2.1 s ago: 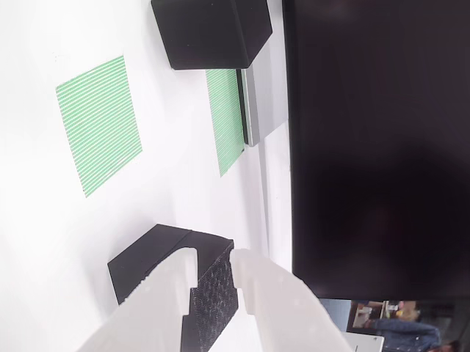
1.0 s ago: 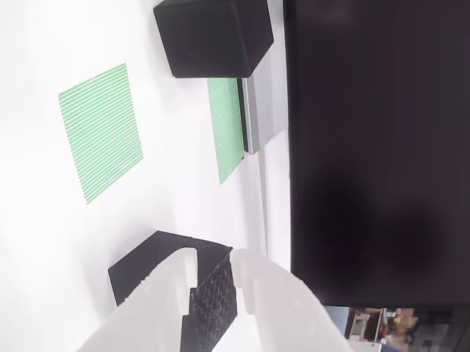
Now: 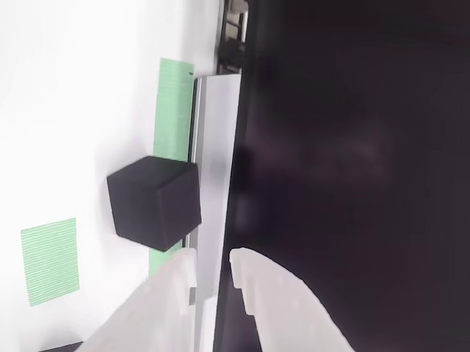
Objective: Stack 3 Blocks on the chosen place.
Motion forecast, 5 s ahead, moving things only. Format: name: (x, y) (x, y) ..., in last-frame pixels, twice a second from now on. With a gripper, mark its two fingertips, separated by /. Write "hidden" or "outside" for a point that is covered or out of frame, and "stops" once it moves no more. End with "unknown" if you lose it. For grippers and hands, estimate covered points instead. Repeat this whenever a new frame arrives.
black cube with rounded edges: hidden hidden hidden (231, 89) (236, 92) (301, 105) (314, 155) (308, 225) (297, 246) (289, 247) (289, 245)
smooth black cube: (155, 202) (180, 270) (200, 325) hidden hidden (16, 348) hidden hidden hidden hidden hidden
textured black cube with seam: (62, 351) (31, 337) (6, 326) hidden hidden hidden hidden hidden hidden hidden (73, 349)
white gripper: (192, 249)/(234, 249) (192, 248)/(251, 247) (192, 248)/(280, 244) (192, 247)/(355, 242) (192, 247)/(376, 243) (192, 247)/(376, 243) (192, 247)/(409, 247) (192, 247)/(419, 248) (191, 247)/(414, 248) (189, 247)/(398, 246) (189, 247)/(397, 246)

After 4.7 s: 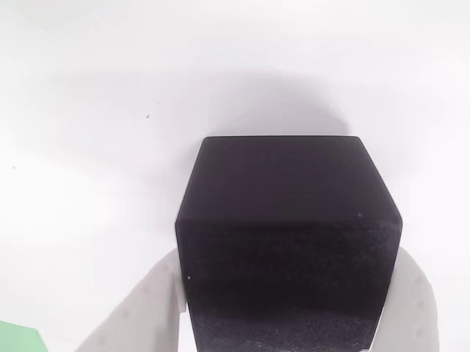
black cube with rounded edges: (289, 246) (289, 244) (289, 244) (292, 243) (295, 242) (296, 239) (242, 216) (142, 206) (80, 238) (28, 268) (16, 305)
smooth black cube: hidden hidden (455, 211) (459, 180) (463, 148) (465, 123) (417, 117) (343, 125) (324, 156) (298, 187) (296, 242)
textured black cube with seam: hidden (73, 349) (220, 348) (234, 349) (248, 350) (258, 350) (216, 338) (140, 333) (114, 348) hidden hidden
white gripper: (189, 247)/(397, 246) (189, 247)/(397, 246) (189, 247)/(397, 246) (191, 247)/(400, 247) (192, 248)/(404, 247) stops

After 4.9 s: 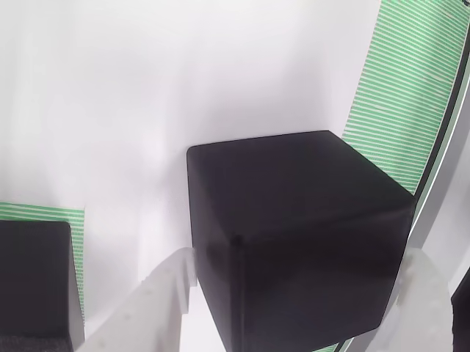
black cube with rounded edges: (15, 312) (21, 277) (28, 243) (64, 179) (168, 140) (238, 130) (236, 114) (235, 99) (234, 90) hidden hidden
smooth black cube: (297, 242) (292, 240) (287, 239) (286, 238) (286, 238) (284, 225) (276, 192) (269, 159) (265, 139) hidden hidden
textured black cube with seam: hidden hidden (43, 346) (66, 306) (133, 274) (189, 273) (192, 255) (196, 238) (211, 211) (242, 170) (273, 147)
white gripper: (191, 248)/(409, 248) (190, 248)/(399, 247) (190, 248)/(390, 245) (189, 248)/(388, 245) (189, 248)/(388, 245) (190, 247)/(390, 245) (191, 247)/(394, 246) (192, 247)/(399, 246) stops

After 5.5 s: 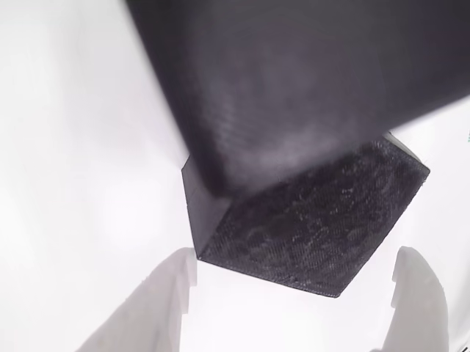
black cube with rounded edges: hidden hidden hidden hidden hidden hidden (75, 57) (40, 68) (67, 144) (118, 117) (150, 99)
smooth black cube: (301, 48) (316, 11) (203, 50) (126, 88) (94, 92) (78, 88) (111, 82) (55, 88) (91, 184) (142, 157) (172, 139)
textured black cube with seam: (301, 194) (316, 150) (296, 168) (288, 190) (289, 198) (287, 203) (283, 215) stops
white gripper: (192, 248)/(402, 247) (192, 248)/(402, 246) (192, 248)/(402, 247) (191, 248)/(402, 248) (191, 249)/(393, 247) (190, 249)/(383, 246) stops

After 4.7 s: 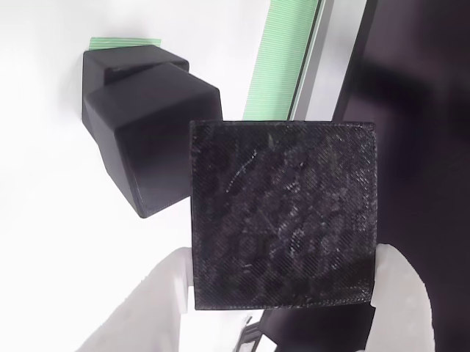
black cube with rounded edges: (134, 99) (161, 99) (155, 96) (149, 94) (148, 116) (146, 134) (144, 135) (150, 137) (163, 147) (162, 140) (164, 135)
smooth black cube: (156, 137) (184, 141) (178, 138) (173, 135) (175, 157) (175, 174) (173, 173) (179, 175) (192, 189) (192, 183) (197, 183)
textured black cube with seam: (283, 215) (283, 215) (283, 215) (283, 215) (283, 215) (283, 215) (283, 215) (283, 215) (283, 215) (283, 215) (267, 160)

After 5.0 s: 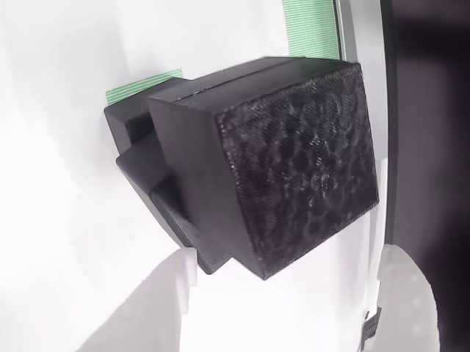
black cube with rounded edges: (164, 135) (168, 146) (167, 186) (143, 298) (132, 344) (103, 334) (76, 322) (57, 303) (6, 301) (4, 330) (3, 320)
smooth black cube: (197, 183) (204, 200) (202, 242) (169, 339) hidden hidden hidden (11, 343) hidden hidden hidden
textured black cube with seam: (267, 160) (107, 62) (28, 12) (142, 67) (276, 155) (187, 133) (143, 122) (280, 151) (279, 183) (292, 235) (288, 236)
white gripper: (192, 248)/(386, 245) (192, 248)/(386, 245) (192, 248)/(386, 245) (192, 248)/(387, 245) (192, 248)/(387, 245) (192, 248)/(387, 244) (192, 248)/(392, 245) (192, 248)/(410, 247) (192, 247)/(420, 249) (190, 247)/(422, 249) (189, 247)/(397, 246)

